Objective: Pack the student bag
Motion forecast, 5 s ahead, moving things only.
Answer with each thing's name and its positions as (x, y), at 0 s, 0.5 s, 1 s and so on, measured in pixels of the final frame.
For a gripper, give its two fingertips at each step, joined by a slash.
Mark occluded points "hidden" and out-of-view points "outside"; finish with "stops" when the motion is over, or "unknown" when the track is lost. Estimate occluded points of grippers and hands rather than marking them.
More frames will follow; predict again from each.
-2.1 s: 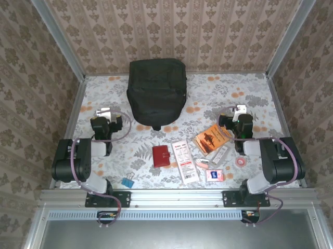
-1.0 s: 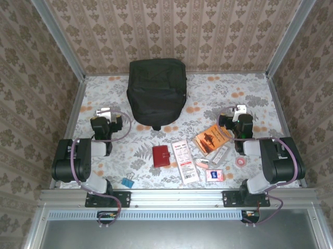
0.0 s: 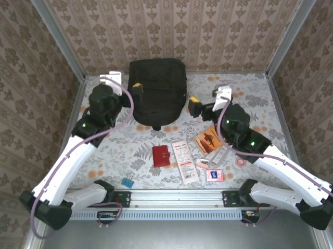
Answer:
black backpack: (157, 92) (157, 92) (157, 92) (152, 94) (137, 104) stops
robot's left gripper: (113, 84)/(137, 85) (129, 100)/(148, 98) (122, 102)/(141, 96) (120, 104)/(139, 98) (123, 106)/(140, 101) (139, 111)/(156, 111) (139, 113)/(153, 112) (144, 113)/(155, 110) (148, 115)/(156, 113) (149, 115)/(155, 113) (151, 115)/(151, 115)
robot's right gripper: (193, 98)/(215, 93) (183, 100)/(198, 103) (182, 102)/(187, 106) (176, 107)/(176, 108) (151, 124)/(159, 128) (174, 107)/(181, 111) (177, 114)/(183, 116) (178, 116)/(184, 119) stops

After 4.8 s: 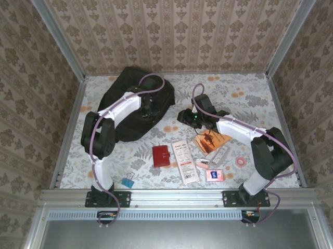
black backpack: (135, 105) (135, 105) (131, 105) (127, 106) (129, 105) (135, 102) (137, 101) (137, 101) (137, 101) (139, 100) (144, 98)
robot's left gripper: (150, 115)/(153, 114) (149, 114)/(149, 114) (144, 114)/(145, 114) (141, 117)/(141, 117) (133, 119)/(133, 119) (131, 120)/(133, 119) (128, 122)/(134, 119) (131, 125)/(136, 122) (132, 126)/(136, 124) (132, 124)/(132, 124) (127, 125)/(127, 125)
robot's right gripper: (179, 119)/(185, 121) (175, 115)/(181, 118) (156, 109)/(164, 115) (150, 114)/(151, 115) (154, 112)/(154, 112) (157, 111)/(157, 112) (159, 111)/(159, 112) (158, 111)/(159, 112) (158, 111)/(158, 112) (158, 111)/(158, 112) (160, 110)/(160, 110)

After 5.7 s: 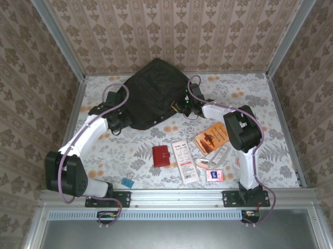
black backpack: (152, 94) (152, 96) (149, 99) (149, 101) (148, 101) (147, 100) (154, 95) (164, 91) stops
robot's left gripper: (123, 125)/(127, 123) (140, 118)/(148, 115) (147, 126)/(154, 124) (154, 130)/(159, 129) (153, 131)/(155, 131) (150, 127)/(150, 127) (144, 126)/(144, 126) (144, 128)/(144, 128) (147, 124)/(153, 121) (144, 121)/(148, 118) (143, 121)/(148, 117)
robot's right gripper: (173, 107)/(173, 107) (171, 109)/(172, 109) (171, 110)/(171, 110) (171, 109)/(171, 110) (170, 109)/(171, 109) (171, 107)/(171, 108) (174, 105)/(175, 105) (181, 99)/(186, 103) (179, 105)/(185, 110) (169, 114)/(173, 119) (167, 114)/(169, 118)

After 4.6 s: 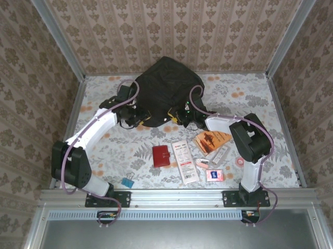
robot's left gripper: (143, 121)/(148, 118) (143, 121)/(148, 117) (141, 120)/(146, 117) (145, 109)/(152, 107) (156, 113)/(163, 112) (158, 115)/(165, 115) (162, 116)/(164, 116) (161, 115)/(162, 115) (161, 119)/(161, 119) stops
robot's right gripper: (169, 114)/(172, 117) (167, 114)/(169, 118) (167, 116)/(170, 120) (165, 118)/(165, 118) (166, 111)/(167, 111) (168, 109)/(168, 109) (169, 108)/(169, 108) (170, 109)/(170, 109) (172, 110)/(172, 110) stops

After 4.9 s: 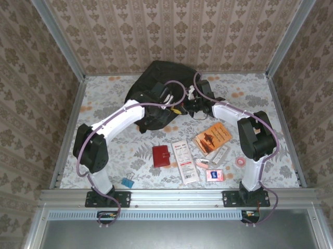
black backpack: (161, 93) (162, 94) (163, 94) (165, 94) (170, 91) (171, 91) (169, 92) (168, 92) (166, 92) (164, 93) (163, 93)
robot's left gripper: (162, 117)/(162, 117) (159, 119)/(161, 120) (160, 121)/(160, 121) (153, 124)/(153, 124) (149, 121)/(155, 121) (156, 114)/(162, 111) (155, 120)/(161, 116) (154, 118)/(159, 113) (153, 113)/(156, 109) (154, 108)/(156, 105) (148, 111)/(151, 106)
robot's right gripper: (172, 109)/(172, 109) (173, 110)/(174, 110) (174, 110)/(174, 110) (178, 112)/(178, 112) (178, 109)/(179, 109) (172, 107)/(172, 107) (170, 109)/(170, 109) (168, 109)/(168, 109) (167, 109)/(167, 109) (164, 109)/(164, 109) (164, 109)/(164, 110)

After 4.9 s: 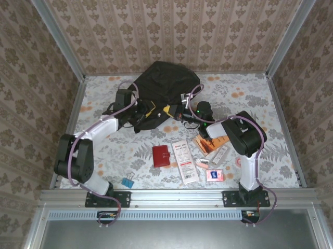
robot's left gripper: (151, 111)/(154, 107) (150, 113)/(153, 109) (152, 115)/(155, 110) (152, 115)/(154, 110) (151, 116)/(154, 110) (152, 113)/(154, 107) (145, 117)/(148, 112) (153, 119)/(156, 114) (153, 116)/(155, 111) (151, 114)/(153, 110) (148, 115)/(148, 115)

